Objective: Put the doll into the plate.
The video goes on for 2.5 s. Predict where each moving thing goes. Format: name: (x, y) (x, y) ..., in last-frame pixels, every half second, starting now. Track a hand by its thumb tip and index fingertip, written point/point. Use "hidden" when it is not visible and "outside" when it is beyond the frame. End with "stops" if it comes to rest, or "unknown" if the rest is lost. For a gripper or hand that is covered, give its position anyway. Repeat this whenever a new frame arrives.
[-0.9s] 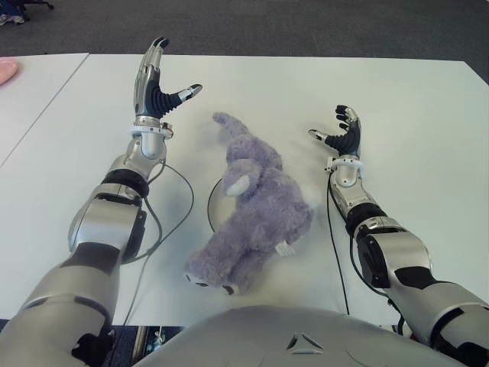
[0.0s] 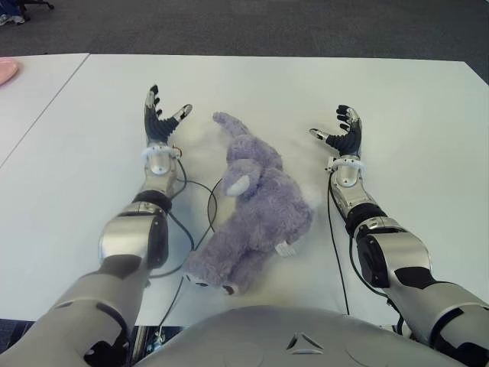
left robot hand: (190, 106)/(155, 86) (184, 110)/(156, 98) (182, 107)/(159, 96) (192, 111)/(170, 100) (200, 115)/(177, 103) (205, 119)/(180, 103)

